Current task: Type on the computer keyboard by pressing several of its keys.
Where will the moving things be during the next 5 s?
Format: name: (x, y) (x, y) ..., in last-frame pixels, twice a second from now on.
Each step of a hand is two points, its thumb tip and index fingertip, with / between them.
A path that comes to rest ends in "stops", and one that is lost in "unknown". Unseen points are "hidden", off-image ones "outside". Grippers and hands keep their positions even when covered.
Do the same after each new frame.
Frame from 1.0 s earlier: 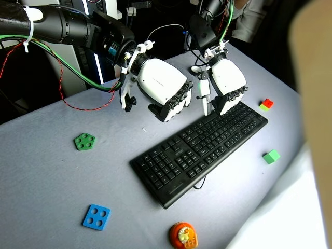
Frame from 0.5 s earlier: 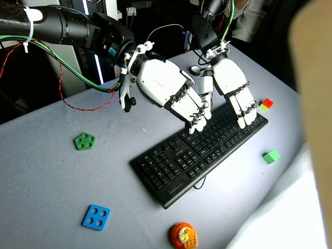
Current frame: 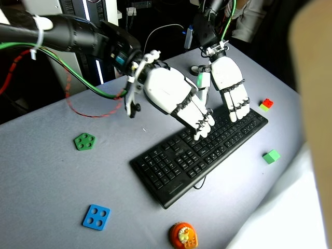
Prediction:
left white robot hand: (203, 108)/(212, 125) (205, 112)/(213, 127) (207, 116)/(213, 130) (209, 120)/(214, 133) (212, 123)/(215, 137) (214, 124)/(216, 138) (215, 126)/(216, 138) (219, 125)/(219, 137) (214, 123)/(213, 136) (203, 127)/(201, 140) (202, 127)/(200, 140)
right white robot hand: (203, 105)/(233, 121) (202, 106)/(230, 123) (202, 106)/(227, 124) (202, 106)/(224, 125) (203, 107)/(228, 126) (205, 108)/(231, 126) (220, 106)/(248, 118) (218, 103)/(253, 115) (215, 109)/(246, 121) (218, 115)/(248, 127) (220, 112)/(253, 124)

